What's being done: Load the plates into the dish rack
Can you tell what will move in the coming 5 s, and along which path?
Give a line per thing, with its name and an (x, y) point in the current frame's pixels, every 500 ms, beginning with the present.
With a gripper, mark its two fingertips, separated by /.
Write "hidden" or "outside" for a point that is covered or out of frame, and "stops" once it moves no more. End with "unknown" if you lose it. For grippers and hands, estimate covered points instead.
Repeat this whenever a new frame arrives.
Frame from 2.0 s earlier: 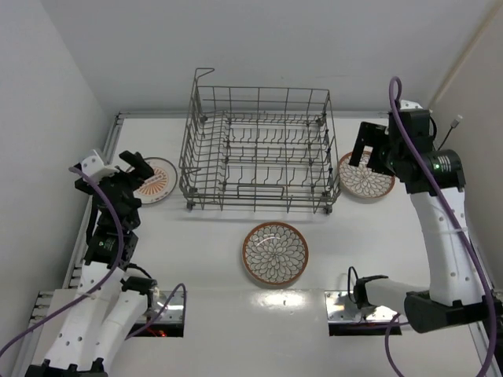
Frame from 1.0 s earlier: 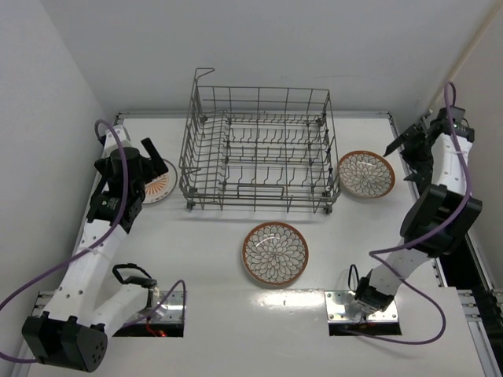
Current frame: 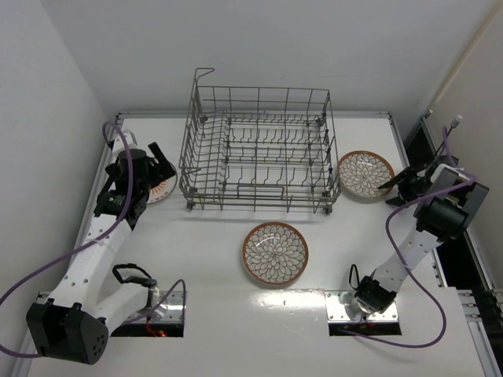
brown-rimmed floral plate: (366, 175) (366, 171) (388, 156) (370, 139) (338, 140) (328, 145) (319, 150) (316, 154) (313, 161) stops
robot's left gripper: (139, 177)/(166, 164) (142, 178)/(168, 165) (146, 175)/(172, 163) (149, 172)/(175, 160) (149, 171)/(176, 160) (147, 172)/(174, 161) (145, 172)/(173, 161) (145, 173)/(172, 161) (144, 184)/(170, 169) (145, 184)/(171, 170) (149, 179)/(175, 166)
robot's right gripper: (380, 188)/(385, 198) (381, 186)/(381, 186) (409, 168)/(410, 168) (395, 147)/(396, 147) (362, 143)/(362, 144) (350, 142)/(350, 142) (335, 141)/(335, 141) (324, 147)/(325, 147) (318, 159)/(320, 159) (296, 140)/(318, 139) (311, 219)/(327, 216)

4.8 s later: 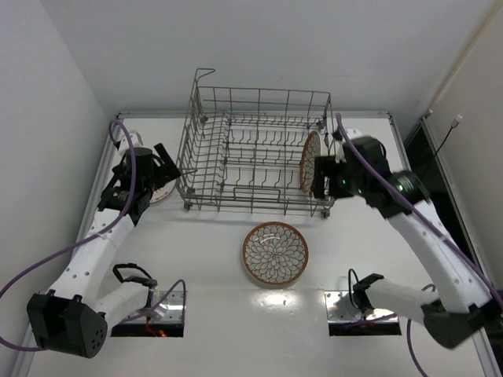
brown-rimmed floral plate: (275, 254) (275, 254) (275, 254) (275, 254) (278, 249) (298, 234) (319, 192) (313, 157) (303, 139) (301, 131) (305, 131)
robot's right gripper: (311, 188)/(332, 186) (307, 245)/(325, 243) (302, 248)/(318, 249) (300, 254)/(312, 258) (298, 252)/(298, 252) (326, 229)/(326, 229) (349, 178)/(350, 178) (332, 134)/(332, 134) (315, 124)/(315, 124) (312, 121)/(312, 121) (320, 117)/(320, 117)

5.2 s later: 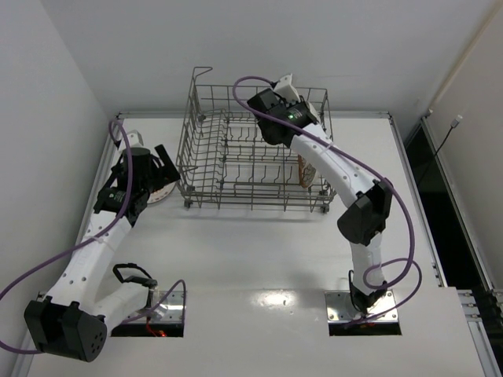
brown-rimmed floral plate: (305, 134) (298, 147) (297, 156) stops
white plate with orange sunburst: (151, 181) (151, 181) (151, 181) (151, 181) (151, 181) (151, 181) (151, 181) (151, 181) (138, 184) (135, 181) (135, 179)
robot's left gripper: (147, 181)/(173, 169) (137, 183)/(165, 172) (121, 184)/(152, 175) (120, 183)/(150, 175) (134, 188)/(162, 181) (152, 174)/(176, 166) (154, 179)/(178, 173) (156, 180)/(179, 175) (154, 176)/(160, 175) (156, 171)/(156, 171) (153, 164)/(153, 164)
robot's right gripper: (316, 122)/(317, 122) (306, 135)/(306, 135) (304, 146)/(306, 146) (275, 135)/(303, 131) (276, 140)/(304, 135) (286, 136)/(316, 132) (293, 134)/(323, 131) (295, 136)/(325, 134) (294, 137)/(324, 136) (293, 144)/(322, 143) (290, 145)/(319, 144)

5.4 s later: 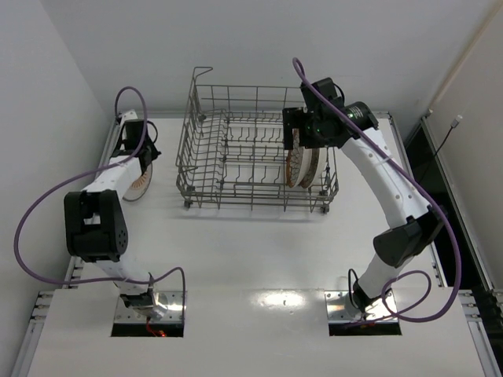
white plate with orange sunburst: (135, 177) (138, 172) (139, 172) (141, 171) (140, 160) (141, 136) (147, 114) (163, 101) (196, 104) (220, 110) (240, 116)
robot's left gripper: (149, 153)/(149, 153) (143, 148)/(143, 148) (140, 147)/(140, 147) (138, 146)/(138, 146) (135, 134)/(135, 134) (135, 113)/(135, 113) (141, 87)/(141, 87) (159, 76)/(159, 76) (191, 76)/(191, 76) (220, 80)/(220, 80) (240, 87)/(240, 87)
robot's right gripper: (287, 145)/(316, 144) (286, 148)/(314, 146) (284, 150)/(312, 148) (282, 151)/(309, 150) (272, 147)/(298, 145) (270, 151)/(295, 149) (269, 153)/(294, 150) (271, 152)/(296, 150) (280, 152)/(305, 151) (291, 150)/(317, 150) (301, 153)/(327, 153)

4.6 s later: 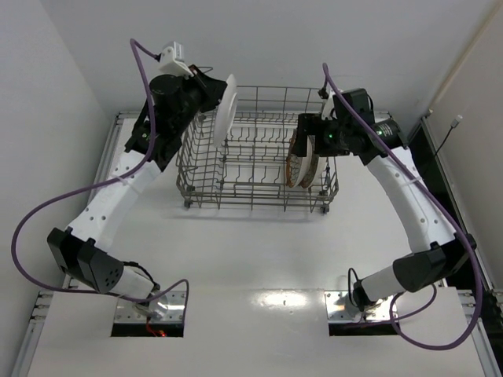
white plate with orange sunburst: (226, 111) (244, 117) (262, 127) (268, 128) (278, 132) (283, 134) (288, 137) (289, 144) (288, 153) (288, 157) (288, 158)
robot's left gripper: (225, 82)/(225, 82) (244, 89)/(244, 89) (265, 99)/(265, 99) (272, 103)/(272, 103) (282, 105)/(282, 105) (285, 106)/(285, 106) (290, 108)/(290, 108) (291, 118)/(291, 118) (290, 126)/(290, 126) (290, 131)/(290, 131) (292, 134)/(296, 130)
robot's right gripper: (293, 151)/(319, 150) (303, 152)/(329, 152) (312, 156)/(338, 156) (315, 161)/(342, 162) (316, 166)/(343, 166) (317, 166)/(343, 166) (317, 167)/(344, 167) (318, 168)/(345, 168) stops

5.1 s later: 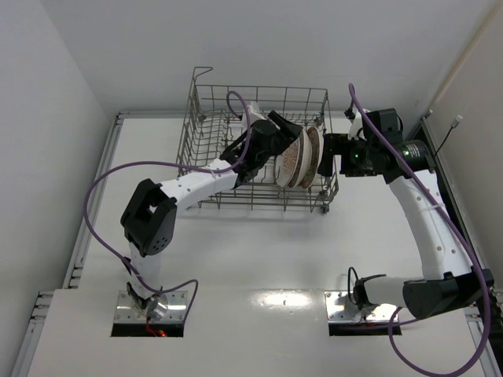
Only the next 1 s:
robot's left gripper: (290, 135)/(299, 126) (279, 129)/(298, 118) (218, 107)/(250, 104)

